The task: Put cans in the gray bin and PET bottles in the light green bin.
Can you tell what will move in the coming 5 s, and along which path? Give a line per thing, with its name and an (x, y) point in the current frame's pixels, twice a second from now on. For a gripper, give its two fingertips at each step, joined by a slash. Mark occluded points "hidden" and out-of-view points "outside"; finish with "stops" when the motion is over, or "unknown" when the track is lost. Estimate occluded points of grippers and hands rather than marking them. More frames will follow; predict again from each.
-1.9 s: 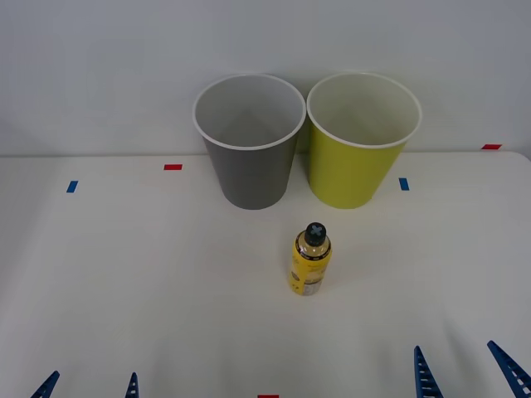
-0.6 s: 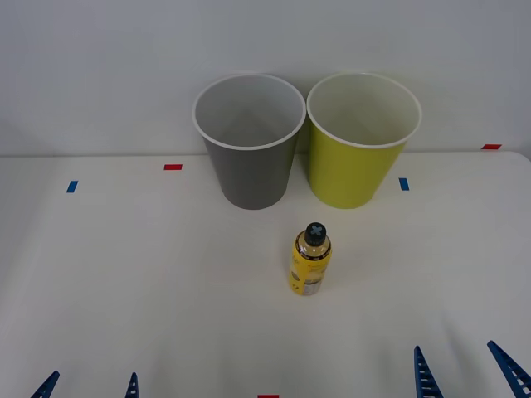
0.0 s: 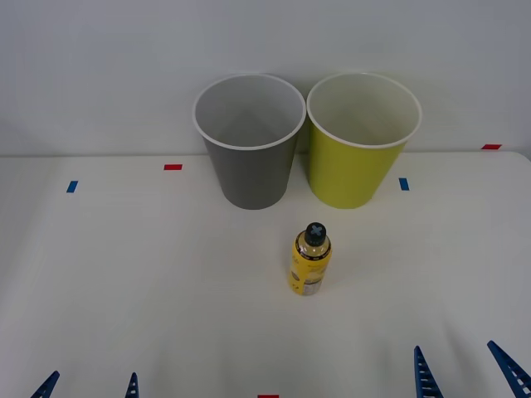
yellow PET bottle with black cap: (310, 261) (310, 261) (310, 261) (310, 261) (310, 261) (310, 261) (310, 261) (311, 260) (313, 259) (312, 257) (315, 242)
robot's right gripper: (421, 350)/(488, 344) (421, 350)/(488, 344) (419, 352)/(486, 347) (406, 353)/(473, 345) (360, 344)/(421, 328) (318, 312)/(375, 291) (284, 277)/(337, 257) (280, 252)/(333, 233) (292, 243)/(323, 234) (303, 237)/(311, 235) (299, 223)/(306, 221)

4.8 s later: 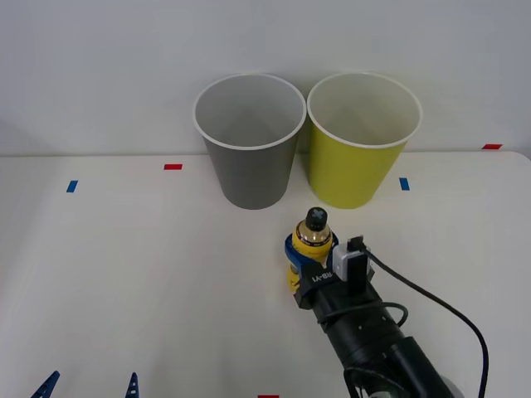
yellow PET bottle with black cap: (309, 253) (323, 226) (342, 168) (380, 91) (404, 41) (398, 39) (388, 44) (354, 111) (356, 160) (364, 157) (373, 154)
robot's right gripper: (298, 233)/(306, 230) (307, 207)/(316, 204) (323, 146)/(333, 144) (364, 64)/(375, 63) (397, 10)/(407, 10) (383, 10)/(392, 10) (379, 15)/(388, 14) (342, 17)/(392, 14) (345, 49)/(407, 42) (365, 118)/(427, 106) (375, 184)/(437, 171)

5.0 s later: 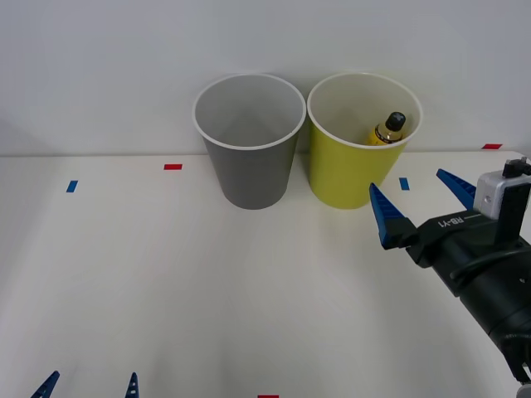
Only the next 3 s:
robot's right gripper: (375, 184)/(437, 171) (377, 213)/(438, 201) (386, 227)/(448, 216) (415, 289)/(479, 281) (436, 349)/(507, 345) (451, 381)/(526, 383) (452, 380)/(527, 381)

